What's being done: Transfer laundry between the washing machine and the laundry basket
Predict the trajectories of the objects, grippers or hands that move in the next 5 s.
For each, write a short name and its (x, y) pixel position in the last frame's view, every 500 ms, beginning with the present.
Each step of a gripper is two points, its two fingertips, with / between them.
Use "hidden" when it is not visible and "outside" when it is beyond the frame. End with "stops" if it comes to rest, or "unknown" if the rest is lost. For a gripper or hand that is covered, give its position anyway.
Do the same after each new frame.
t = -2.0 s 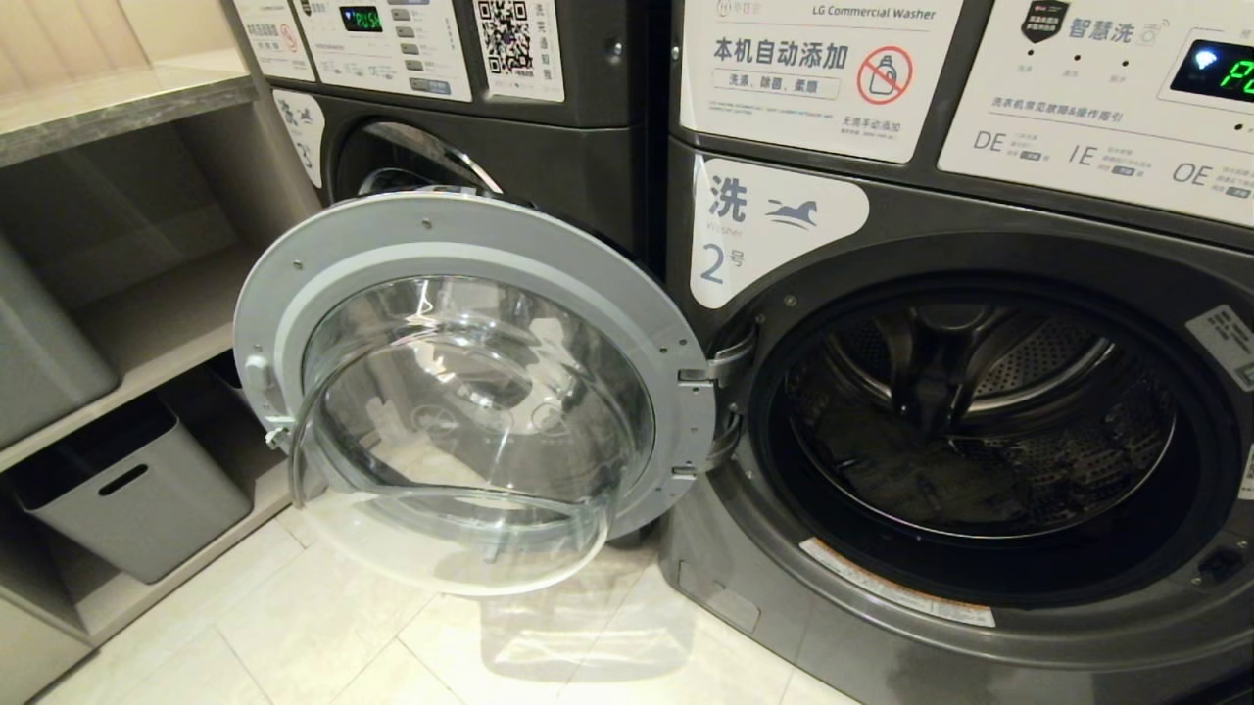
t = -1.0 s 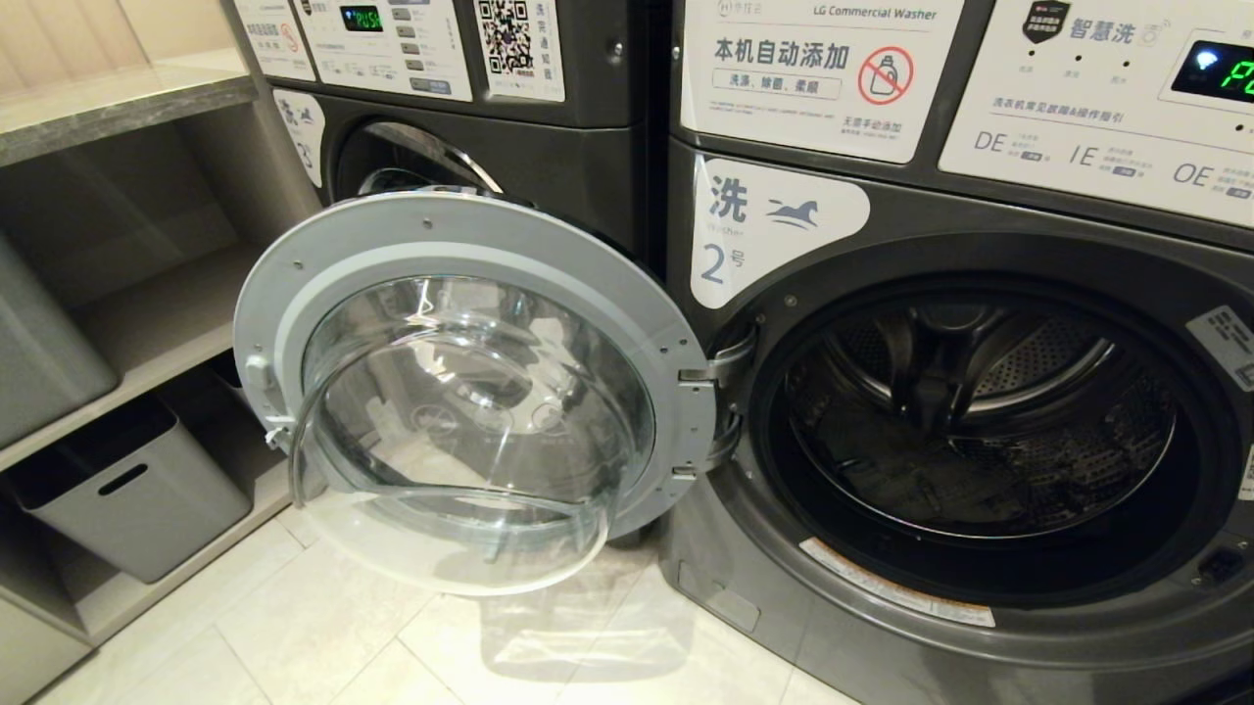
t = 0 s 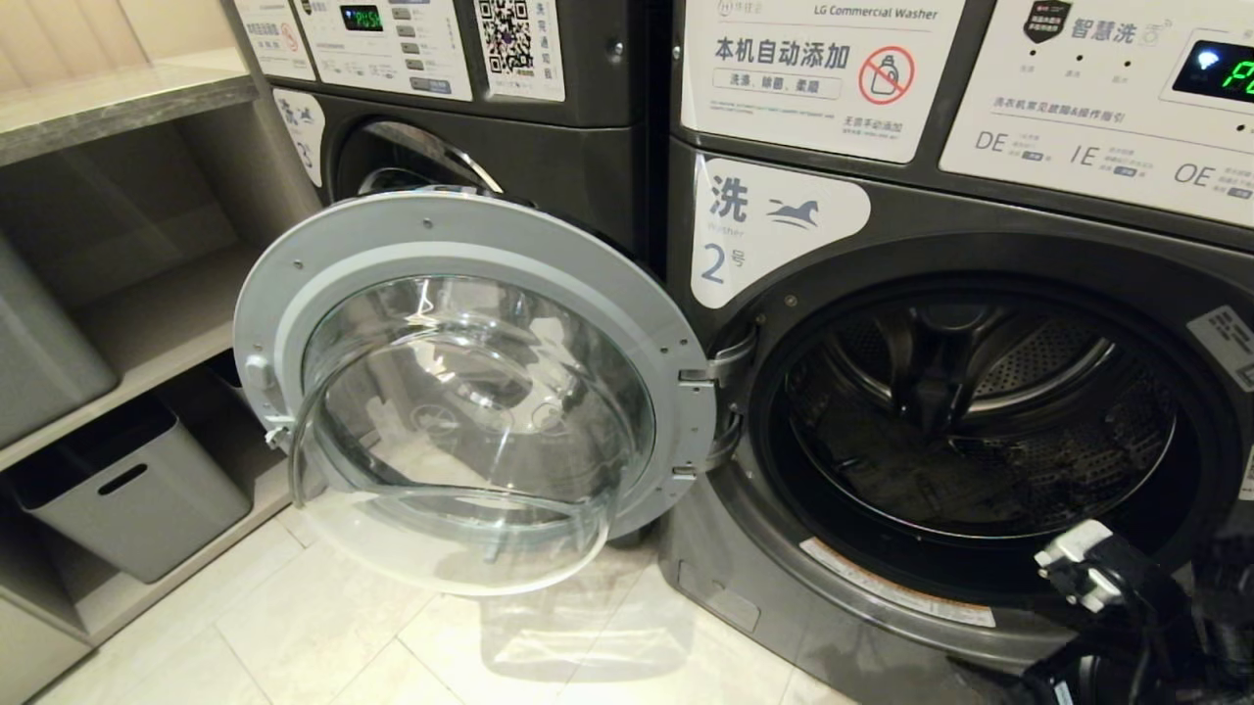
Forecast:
black robot gripper: (950, 662)/(1038, 609) (926, 622)/(1002, 572) (880, 557)/(955, 520) (850, 509)/(920, 476) (837, 490)/(904, 458) (832, 485)/(896, 452) (850, 489)/(910, 459) (864, 492)/(920, 464) (874, 488)/(909, 469) (881, 465)/(894, 457) (869, 463)/(885, 453)

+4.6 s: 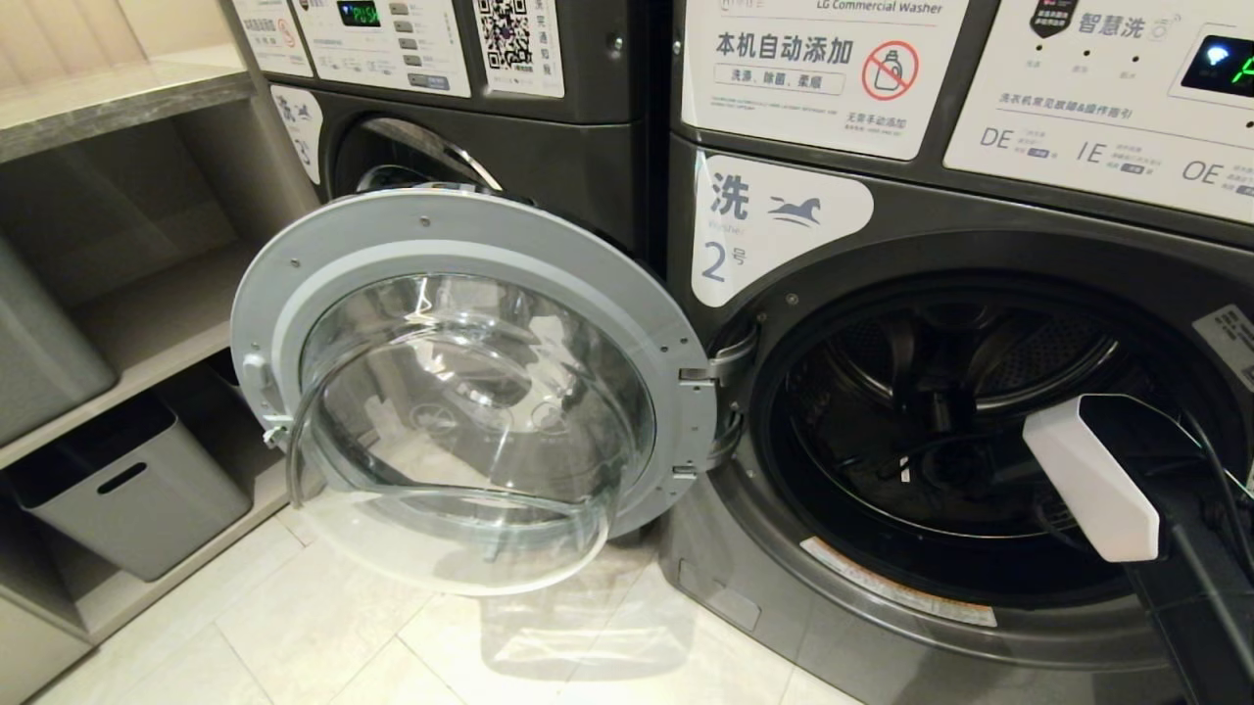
black robot gripper: (882, 460)/(891, 454) (865, 463)/(883, 453) (858, 472)/(887, 454) (852, 482)/(893, 455) (850, 489)/(896, 460) (857, 487)/(891, 467) (869, 467)/(880, 459) (872, 451)/(881, 445) stops

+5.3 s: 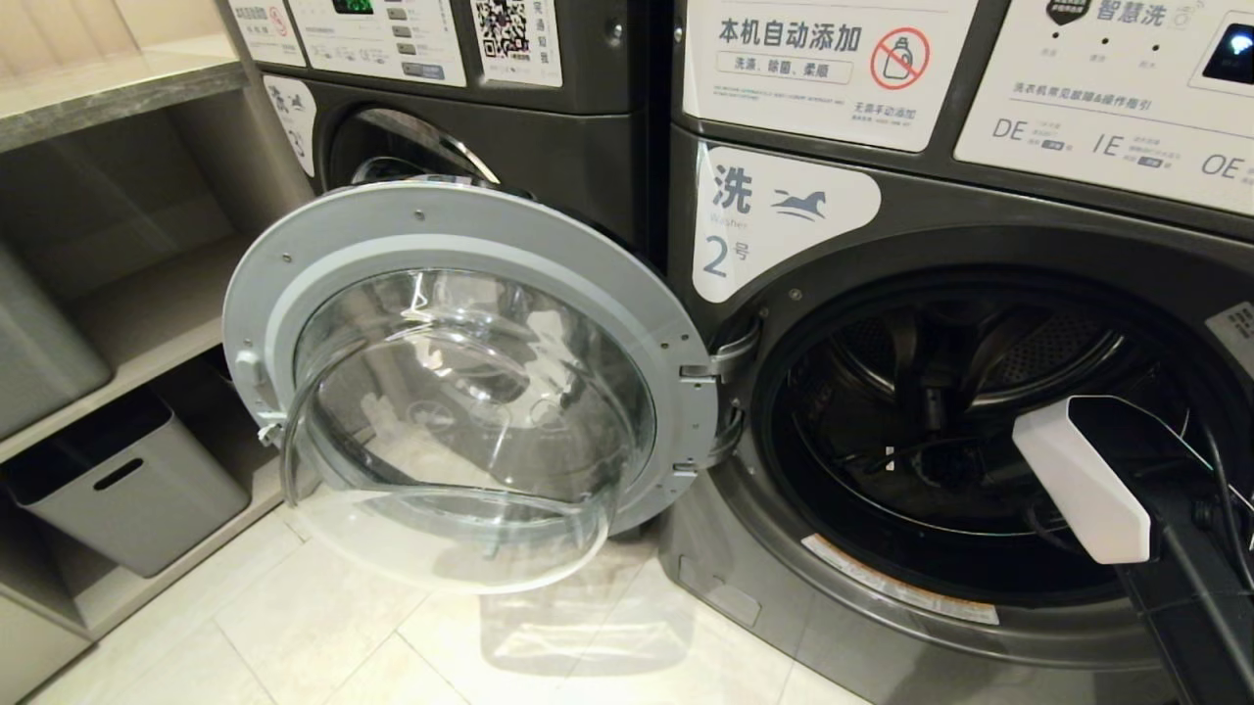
grey denim garment: (925, 478) (929, 475) (933, 473) (937, 470) (937, 470) (936, 470) (933, 465) (923, 458) (913, 451) (900, 449) (894, 448)
black robot gripper: (868, 452)/(878, 446) (868, 455)/(887, 443) (868, 458)/(897, 440) (868, 461)/(906, 437) (870, 471)/(914, 444) (876, 475)/(910, 454) (883, 464)/(897, 454) (879, 448)/(891, 442) (876, 443)/(888, 437) (874, 448)/(886, 442) (881, 455)/(892, 449)

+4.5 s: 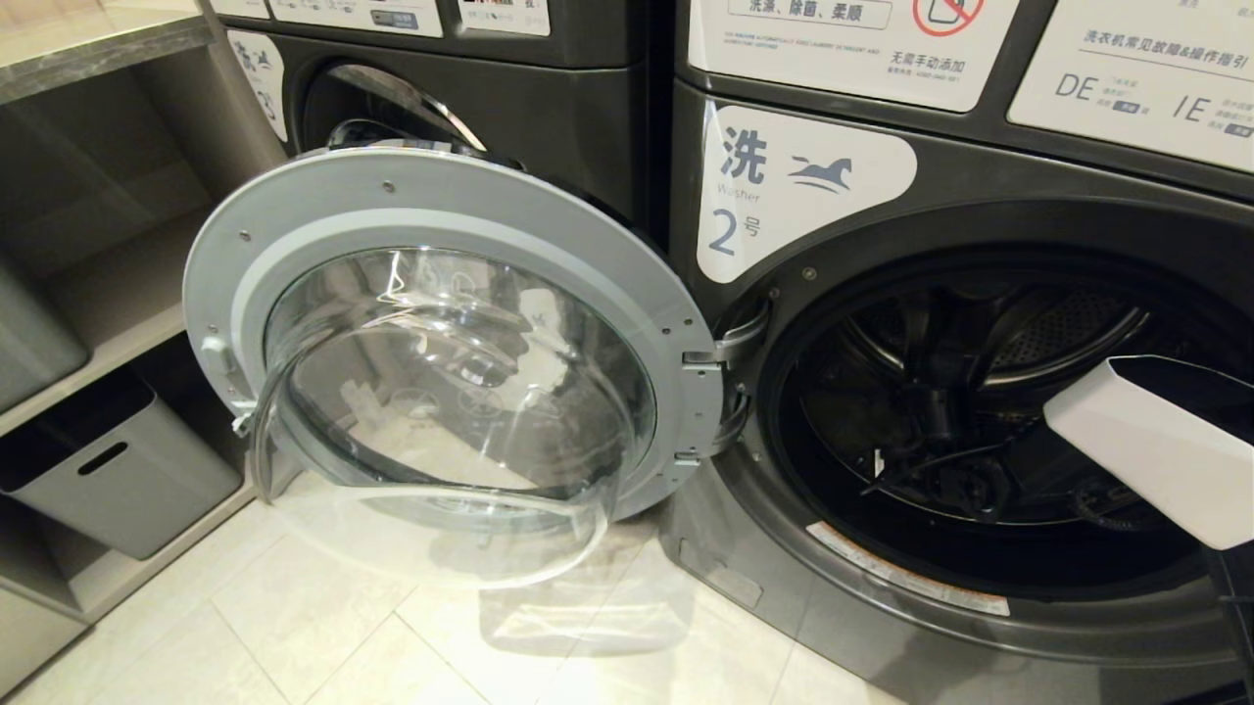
grey denim garment: (899, 448) (894, 448) (904, 468) (941, 516) (980, 584) (1044, 624) hidden hidden hidden hidden hidden
black robot gripper: (874, 448)/(886, 443) (881, 456)/(893, 450) (912, 480)/(924, 472) (972, 541)/(984, 533) (1058, 617)/(1070, 609) (1155, 670)/(1167, 662) outside outside outside outside outside

